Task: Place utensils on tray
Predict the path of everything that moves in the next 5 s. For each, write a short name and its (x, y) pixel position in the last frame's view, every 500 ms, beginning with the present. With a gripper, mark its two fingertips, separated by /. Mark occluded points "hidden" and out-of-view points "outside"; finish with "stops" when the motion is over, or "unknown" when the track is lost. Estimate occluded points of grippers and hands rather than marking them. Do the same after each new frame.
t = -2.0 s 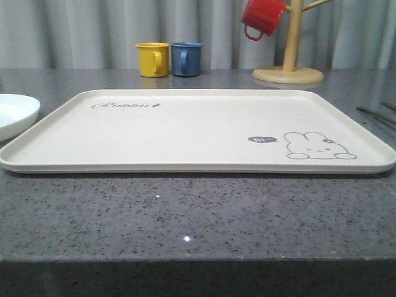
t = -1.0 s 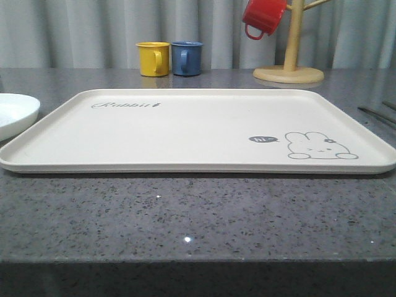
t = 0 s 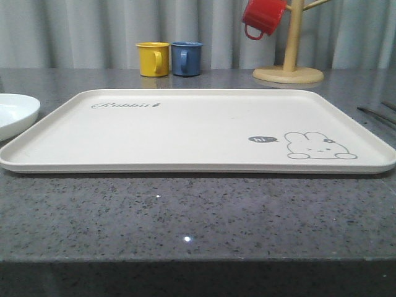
white plate: (15, 115) (15, 115) (15, 115) (15, 115) (15, 115) (18, 113) (41, 62) (126, 104) (128, 119) (129, 128) (129, 128)
robot's left gripper: outside outside outside outside outside outside outside (73, 75)/(74, 75) (79, 98)/(81, 98) (65, 37)/(82, 33) outside

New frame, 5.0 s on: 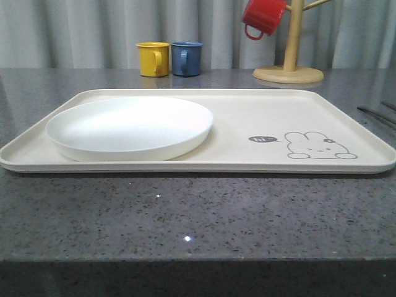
metal fork: (379, 116) (379, 116) (379, 116) (379, 116) (379, 116) (379, 116) (377, 109) (356, 86) (284, 111) (269, 124) (256, 134)
robot's right gripper: outside outside outside outside outside outside outside (380, 82)/(387, 82) (274, 109)/(280, 110) (257, 123)/(266, 125) (295, 78)/(316, 76)

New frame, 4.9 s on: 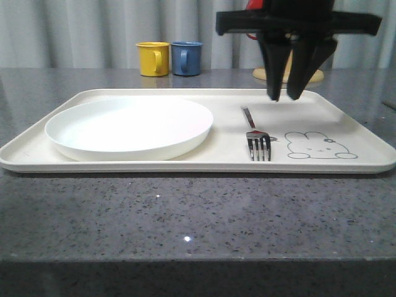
pair of metal chopsticks: (390, 106) (390, 106) (390, 106) (388, 106) (350, 102) (313, 98) (295, 117) (290, 131) stops
robot's right gripper: (278, 93)/(299, 93) outside outside outside outside (319, 98)/(332, 101) (302, 105)/(315, 110) (293, 124)/(317, 131) (382, 53)/outside outside outside

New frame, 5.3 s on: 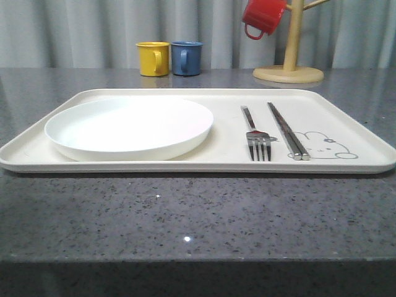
metal spoon: hidden hidden (349, 108) (332, 130) stops
robot's right gripper: outside outside (340, 102)/(345, 104) (318, 113)/(345, 121) (344, 31)/(376, 36) outside outside outside stops

